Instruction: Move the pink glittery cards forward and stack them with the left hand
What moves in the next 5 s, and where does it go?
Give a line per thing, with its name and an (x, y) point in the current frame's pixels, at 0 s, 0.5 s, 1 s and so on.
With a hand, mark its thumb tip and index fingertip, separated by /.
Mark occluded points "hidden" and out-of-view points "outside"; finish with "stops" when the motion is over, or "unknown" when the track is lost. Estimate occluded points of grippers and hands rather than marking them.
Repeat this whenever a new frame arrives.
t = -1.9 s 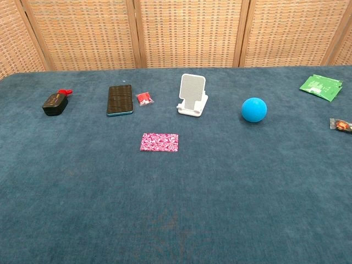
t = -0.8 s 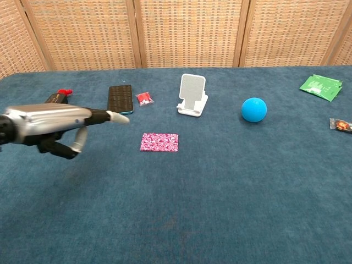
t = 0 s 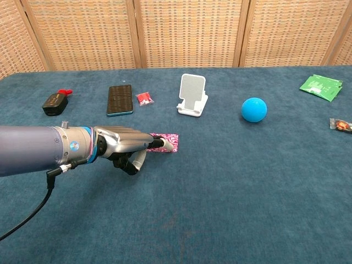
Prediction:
pink patterned card: (159, 142) (115, 135) (90, 131) hidden hidden (80, 130) (80, 130) (80, 130) (80, 130) (80, 130) hidden
pink patterned card: (159, 142) (147, 140) (147, 140) (147, 140) (142, 145) (124, 159) (115, 162) (111, 164) stops
left robot hand: (143, 152)/(172, 149) (98, 141)/(127, 141) (88, 122)/(120, 120) (118, 127)/(147, 125) (133, 146)/(162, 146) (111, 160)/(144, 156) (120, 154)/(149, 128) (138, 149)/(156, 118) (151, 148)/(163, 125) (154, 150)/(163, 129) (154, 151)/(162, 131)

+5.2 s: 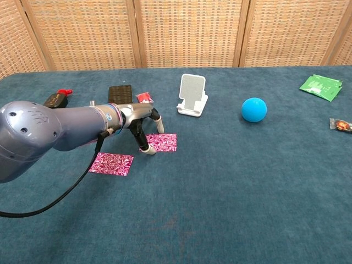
pink patterned card: (158, 142) (158, 142) (158, 142) (158, 142) (158, 142) (157, 139) (148, 135) (126, 142) (108, 156) (107, 161) (109, 162)
left robot hand: (155, 152)/(162, 132) (155, 152)/(161, 132) (154, 152)/(160, 132) (153, 152)/(159, 133) (153, 150)/(159, 132) (152, 147)/(158, 129) (143, 143)/(149, 127) (121, 150)/(130, 133) (102, 165)/(113, 145) (100, 170)/(111, 150) (102, 171)/(112, 151)

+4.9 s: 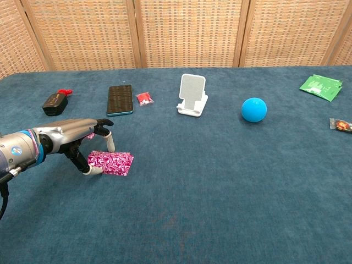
left robot hand: (102, 171)/(112, 151) (101, 173)/(113, 150) (99, 158)/(112, 134) (78, 134)/(89, 112) (75, 137)/(86, 116) (78, 140)/(90, 121) (78, 139)/(89, 122) (79, 138)/(89, 122) (80, 138)/(89, 122) (80, 139)/(89, 123) (83, 138)/(93, 121)

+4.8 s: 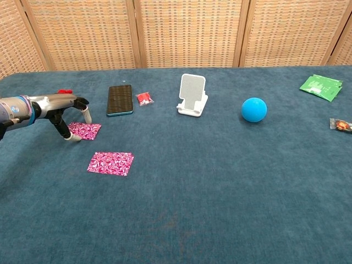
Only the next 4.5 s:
pink patterned card: (82, 131) (90, 128) (99, 131) (102, 149) (108, 158) (111, 160) (109, 161) (109, 160) (110, 162) (110, 162)
left robot hand: (80, 139)/(90, 123) (87, 136)/(97, 119) (97, 140)/(106, 122) (100, 158)/(110, 139) (105, 167)/(115, 147) (110, 169)/(118, 149) (110, 171)/(117, 150) (108, 169)/(116, 148) (105, 170)/(117, 145) (87, 135)/(100, 82)

